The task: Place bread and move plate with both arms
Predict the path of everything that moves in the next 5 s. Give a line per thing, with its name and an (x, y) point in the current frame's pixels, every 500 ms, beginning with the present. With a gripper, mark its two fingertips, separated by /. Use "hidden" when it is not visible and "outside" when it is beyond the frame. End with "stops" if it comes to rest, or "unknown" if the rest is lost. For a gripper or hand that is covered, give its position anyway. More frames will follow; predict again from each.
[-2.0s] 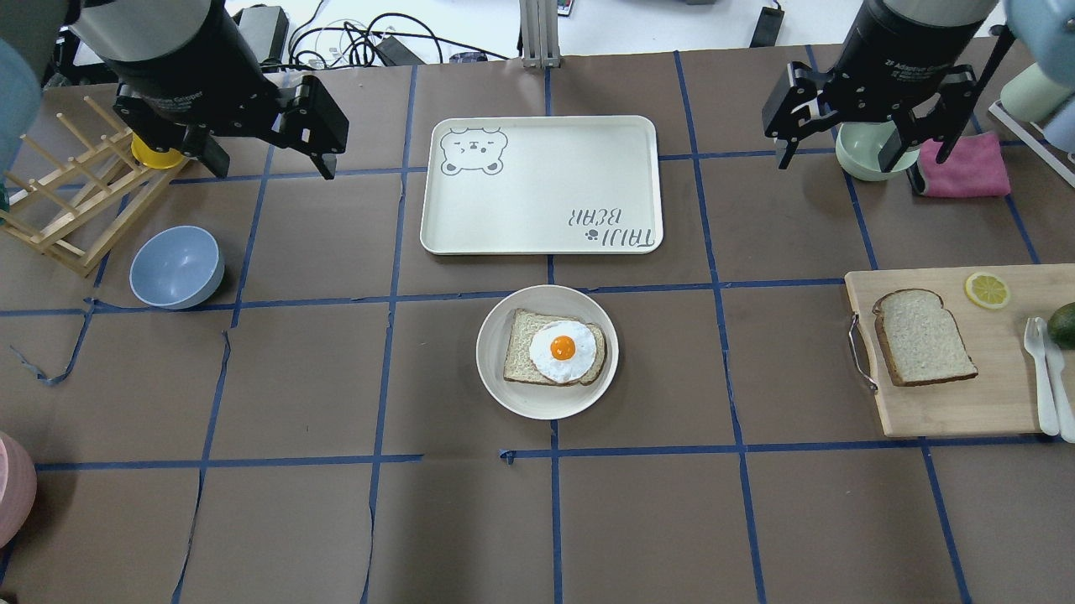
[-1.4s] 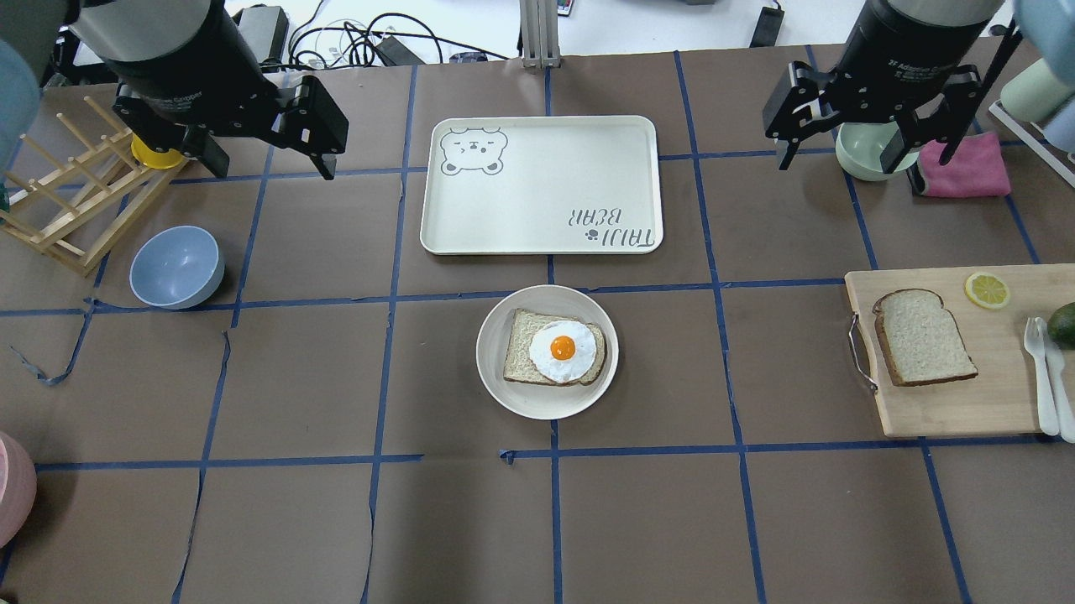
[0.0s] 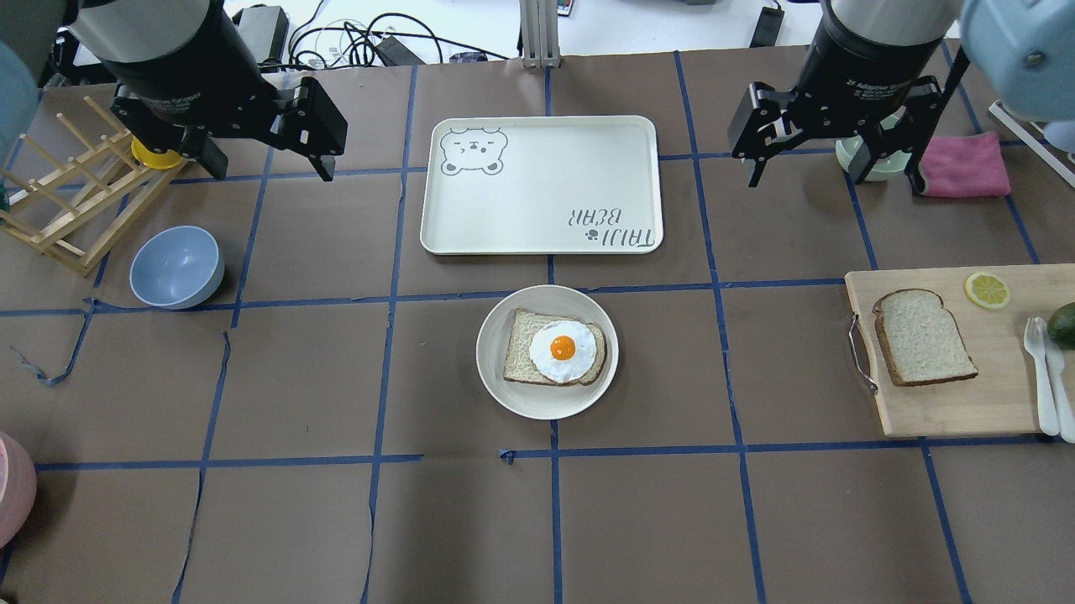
robot's right gripper: (754, 180)/(849, 178) (764, 194)/(855, 194) (810, 223)/(894, 225) (849, 248)/(914, 251) (867, 281)/(912, 284) (868, 296)/(909, 301) (868, 306)/(906, 309) (871, 315)/(905, 318) (877, 320)/(902, 323) (889, 321)/(893, 321) (896, 318)/(901, 318)

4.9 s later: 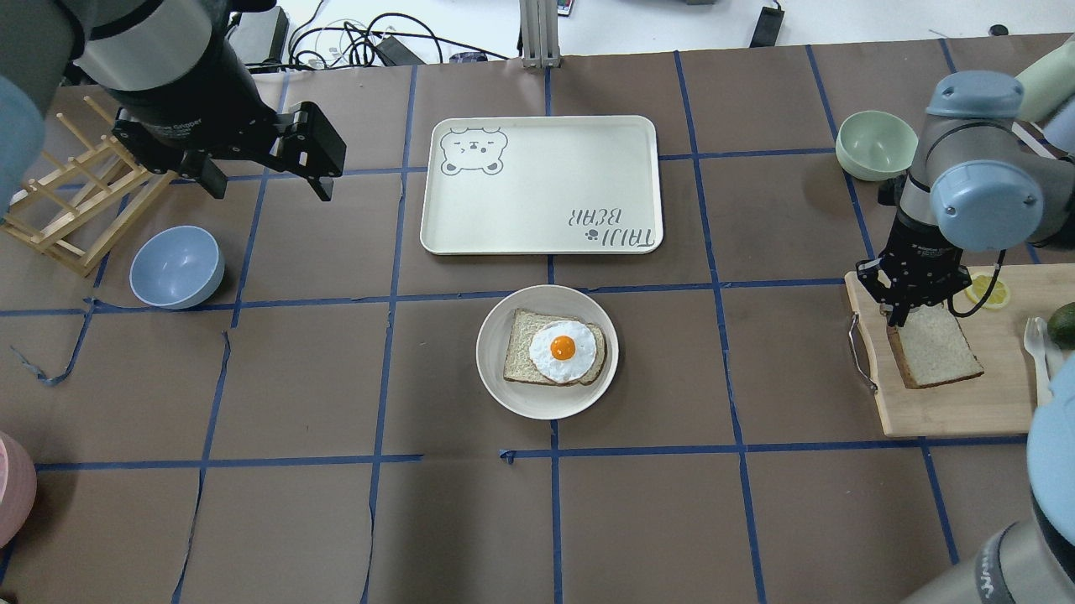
plain bread slice: (932, 342) (858, 329) (783, 317) (706, 308) (615, 332) (560, 348) (561, 352) stops
robot's left gripper: (227, 191)/(325, 192) (227, 191)/(325, 192) (227, 191)/(325, 192) (227, 191)/(325, 192) (228, 192)/(326, 193) (228, 193)/(325, 195) (229, 193)/(326, 195) (236, 182)/(332, 183) (269, 204)/(357, 205) (325, 283)/(400, 274) (380, 347)/(448, 333)
robot's right gripper: (893, 320)/(898, 320) (911, 291)/(913, 291) (854, 259)/(857, 260) (679, 273)/(682, 273) (563, 302)/(565, 303) (545, 310)/(547, 311) (547, 318)/(549, 319) (531, 299)/(558, 316) (541, 238)/(601, 268) (625, 202)/(699, 214) (689, 192)/(770, 178)

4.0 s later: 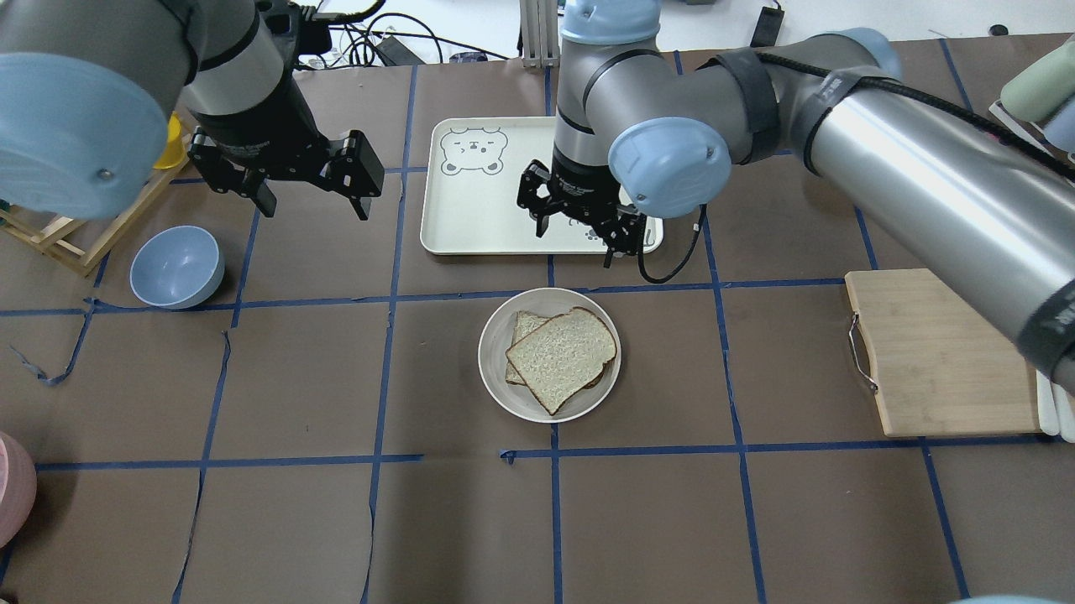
plain bread slice: (561, 359) (561, 359) (561, 359) (561, 359) (561, 359) (561, 359) (554, 358) (550, 320) (549, 264) (548, 208) (550, 181)
round white plate: (549, 354) (549, 354) (549, 354) (549, 354) (549, 354) (549, 354) (544, 354) (540, 316) (536, 260) (532, 203) (533, 174)
bread slice with egg topping: (554, 351) (554, 351) (554, 351) (554, 351) (554, 351) (554, 351) (550, 351) (545, 314) (541, 258) (537, 203) (538, 176)
robot's left gripper: (272, 208)/(359, 209) (329, 288)/(403, 278) (384, 351)/(451, 336) (423, 388)/(483, 366) (449, 393)/(502, 368) (460, 390)/(500, 371) (480, 382)/(483, 380) (479, 361)/(482, 360) (478, 299)/(481, 297) (469, 230)/(471, 229) (473, 190)/(475, 188)
robot's right gripper: (545, 235)/(606, 264) (629, 201)/(704, 212) (693, 191)/(774, 176) (748, 168)/(837, 152) (761, 181)/(853, 166) (766, 193)/(859, 184) (763, 198)/(857, 194) (760, 201)/(855, 198) stops

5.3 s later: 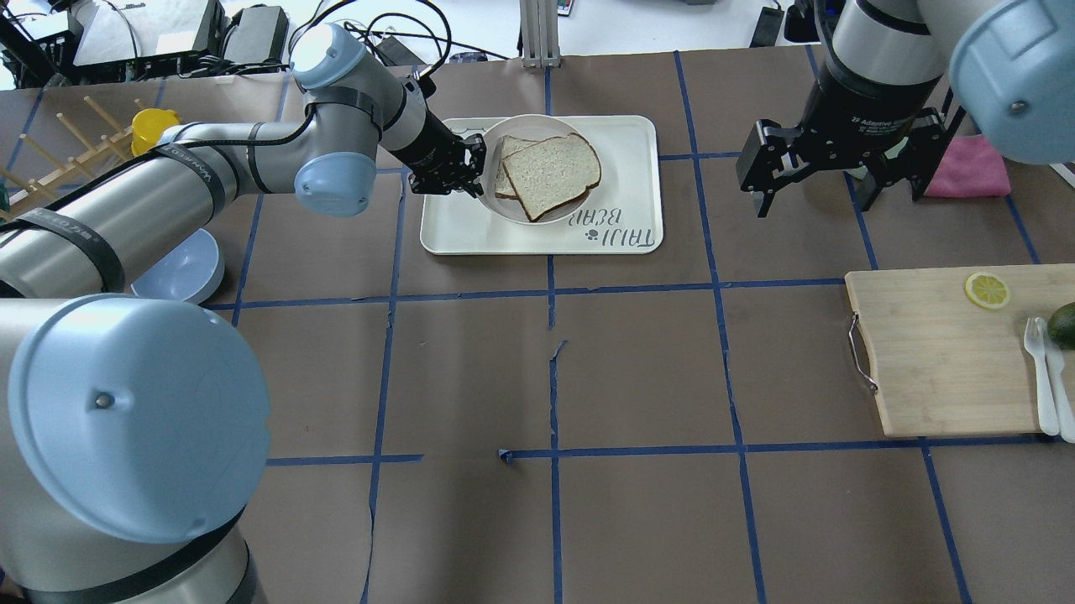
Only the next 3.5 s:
robot's left gripper: (476, 191)/(479, 190) (479, 201)/(481, 200) (462, 200)/(492, 182) (439, 198)/(493, 165) (389, 207)/(461, 175) (303, 200)/(389, 199) (269, 197)/(360, 202) (266, 191)/(359, 194)

